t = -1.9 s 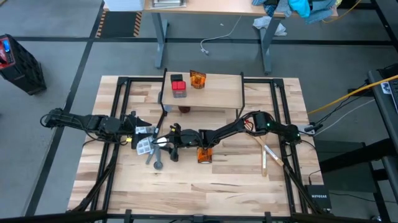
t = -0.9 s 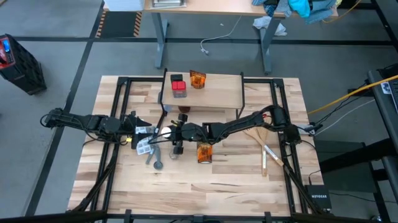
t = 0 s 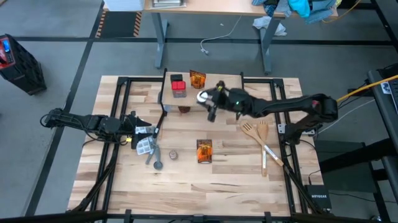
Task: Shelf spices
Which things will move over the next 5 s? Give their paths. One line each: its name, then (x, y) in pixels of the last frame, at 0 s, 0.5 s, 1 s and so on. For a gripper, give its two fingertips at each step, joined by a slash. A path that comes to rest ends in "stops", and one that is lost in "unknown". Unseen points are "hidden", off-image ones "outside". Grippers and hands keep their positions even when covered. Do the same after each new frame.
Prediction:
white-lidded spice jar: (202, 100) (210, 88) (214, 85) stops
robot's right gripper: (197, 101)/(200, 93) (206, 88)/(209, 80) (210, 86)/(212, 79) (209, 89)/(212, 78) (211, 82)/(215, 72) (214, 85)/(217, 74) (200, 120)/(201, 107) (183, 147)/(184, 134) (174, 158)/(174, 146) (173, 161)/(174, 149) (170, 163)/(172, 151)

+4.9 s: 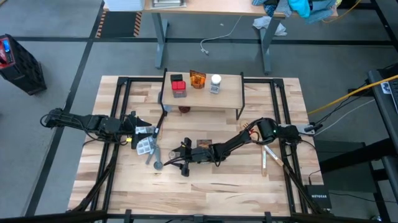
small clear spice jar: (173, 155) (173, 153) (173, 151) (181, 134) (205, 107) (211, 99) (215, 94) stops
robot's right gripper: (170, 163)/(171, 151) (170, 160)/(172, 149) (170, 154)/(172, 146) (176, 137)/(179, 129) (199, 109)/(204, 103) (209, 94)/(215, 89) (209, 97)/(215, 91) (208, 95)/(214, 89) (212, 90)/(218, 84) (213, 95)/(218, 87) (215, 129)/(217, 118)

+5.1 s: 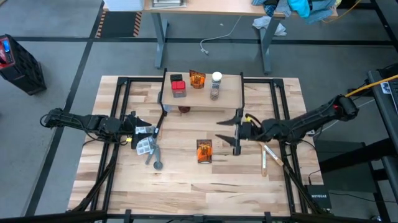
robot's left gripper: (152, 126)/(153, 134) (153, 124)/(153, 133) (153, 122)/(153, 132) (148, 143)/(141, 152) (159, 133)/(158, 141) (168, 136)/(167, 144) (182, 142)/(182, 151) (191, 144)/(191, 153) (196, 147)/(195, 156) stops
robot's right gripper: (215, 134)/(217, 122) (210, 148)/(210, 138) (207, 160)/(207, 150) (210, 153)/(212, 144) (215, 151)/(218, 144) (215, 149)/(218, 142) (217, 147)/(222, 143) (210, 151)/(215, 149) (208, 151)/(213, 150) (204, 152)/(209, 151) (202, 157)/(207, 157)

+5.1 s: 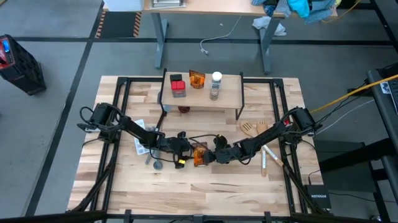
orange spice pouch: (200, 154) (201, 154) (200, 154) (200, 155) (199, 153) (199, 150) (196, 148) (195, 147) (194, 147) (194, 144) (195, 140)
robot's left gripper: (194, 150)/(194, 158) (194, 150)/(193, 159) (194, 151)/(194, 159) (195, 151)/(194, 159) (195, 151)/(194, 159) (192, 146)/(192, 155) (187, 138)/(188, 148) (186, 137)/(188, 145) (193, 142)/(193, 151) (195, 146)/(195, 148) (195, 143)/(195, 143)
robot's right gripper: (202, 158)/(207, 157) (206, 155)/(212, 154) (203, 158)/(209, 157) (198, 158)/(203, 158) (200, 155)/(200, 155) (200, 153)/(200, 153) (199, 151)/(199, 150) (197, 152)/(198, 151) (195, 152)/(196, 151) (196, 150)/(196, 149) (197, 144)/(198, 142)

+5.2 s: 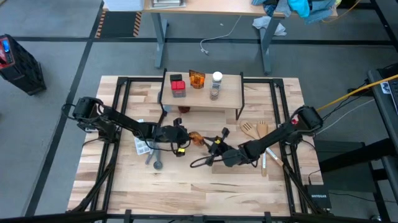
orange spice pouch: (195, 139) (195, 123) (196, 106) (197, 96) (199, 95) (199, 91) (198, 87) stops
robot's left gripper: (194, 139)/(194, 139) (193, 122)/(193, 122) (193, 102)/(193, 103) (192, 93)/(193, 93) (197, 94)/(197, 94) (197, 92)/(197, 93) (199, 84)/(199, 86) (199, 80)/(200, 83) (201, 69)/(202, 72) (174, 63)/(175, 66) (126, 76)/(127, 78)
robot's right gripper: (200, 140)/(202, 137) (213, 139)/(215, 136) (214, 141)/(216, 139) (214, 141)/(216, 139) (214, 141)/(216, 139) (214, 141)/(216, 139) (214, 141)/(216, 139) (214, 141)/(216, 139) (214, 141)/(216, 139) (225, 128)/(227, 126) (241, 120)/(243, 117)

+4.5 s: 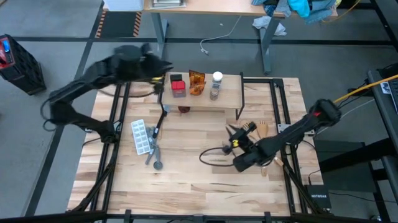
robot's left gripper: (174, 63)/(175, 66) (126, 76)/(127, 78) (106, 99)/(107, 101) (126, 117)/(126, 119) (140, 127)/(139, 129) (146, 133)/(145, 136) (148, 139)/(147, 141) (148, 141)/(146, 144) (147, 143)/(145, 146) (152, 132)/(151, 135) (154, 127)/(153, 130)
robot's right gripper: (225, 128)/(227, 126) (241, 120)/(243, 117) (259, 120)/(260, 116) (258, 126)/(259, 123) (254, 128)/(255, 125) (249, 133)/(250, 130) stops

